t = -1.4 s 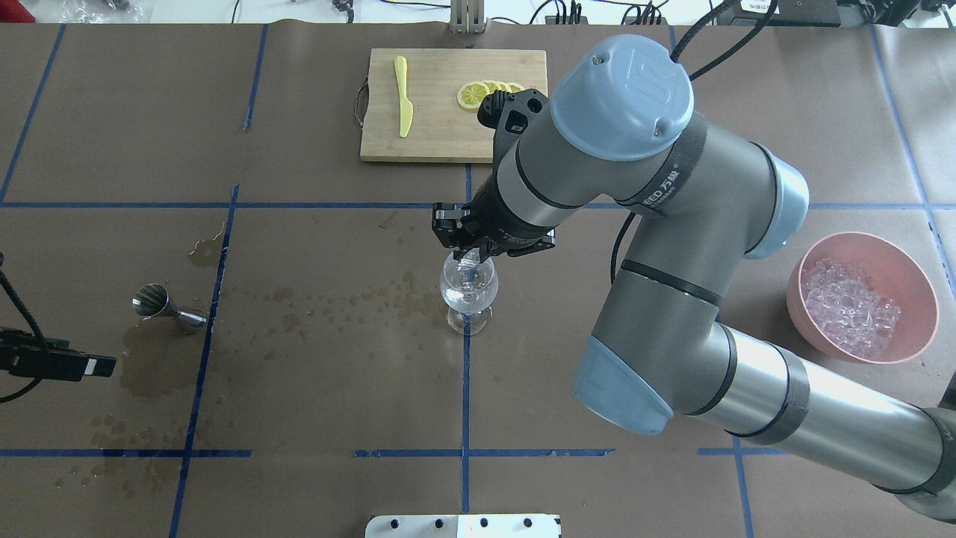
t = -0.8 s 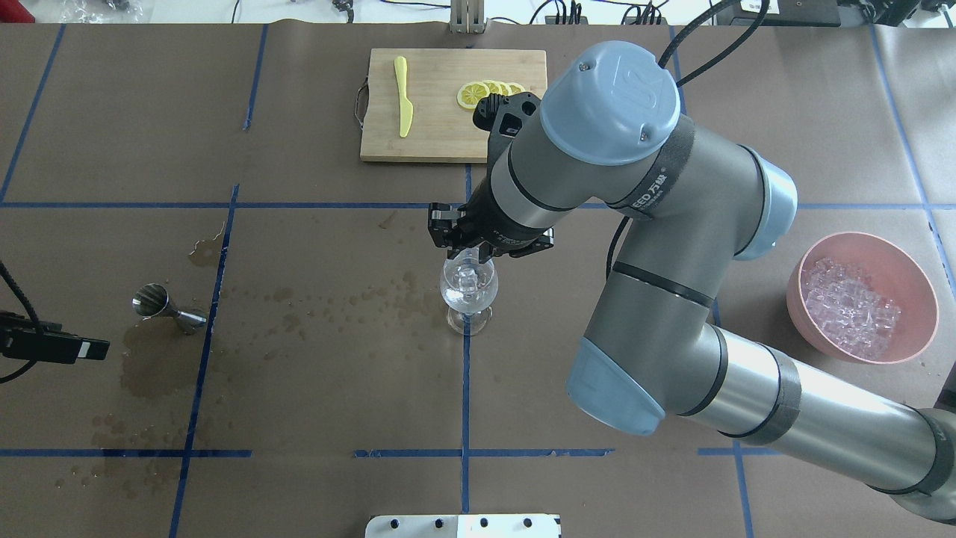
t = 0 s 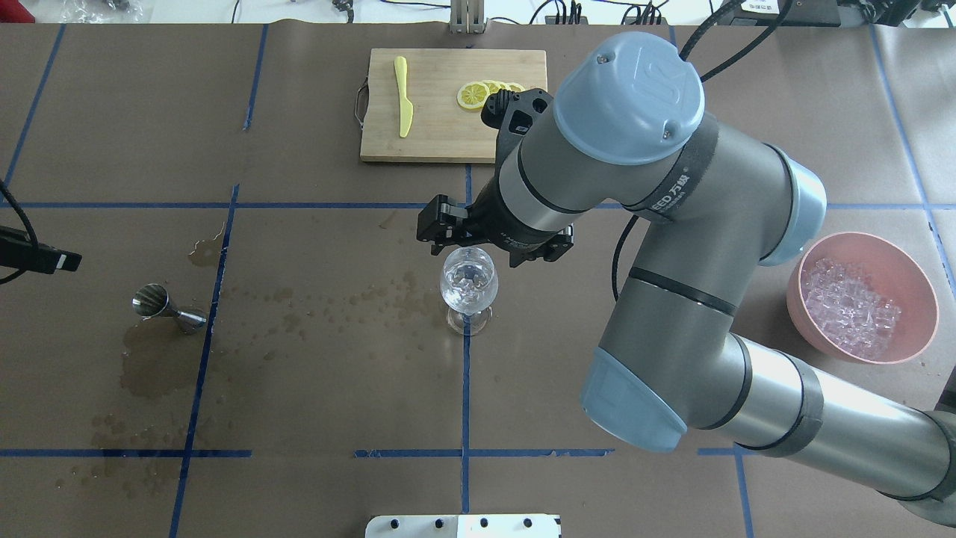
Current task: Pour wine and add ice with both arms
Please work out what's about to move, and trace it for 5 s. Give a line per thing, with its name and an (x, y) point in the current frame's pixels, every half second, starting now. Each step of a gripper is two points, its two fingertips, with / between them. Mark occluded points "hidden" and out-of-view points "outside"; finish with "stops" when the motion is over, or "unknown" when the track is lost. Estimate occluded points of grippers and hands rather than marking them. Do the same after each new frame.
robot's left gripper: (24, 239)/(75, 262) outside/(17, 183) outside outside outside outside outside outside outside outside outside
robot's right gripper: (437, 248)/(509, 259) (492, 232)/(567, 245) (616, 203)/(694, 203) (795, 160)/(871, 139) outside outside outside outside stops

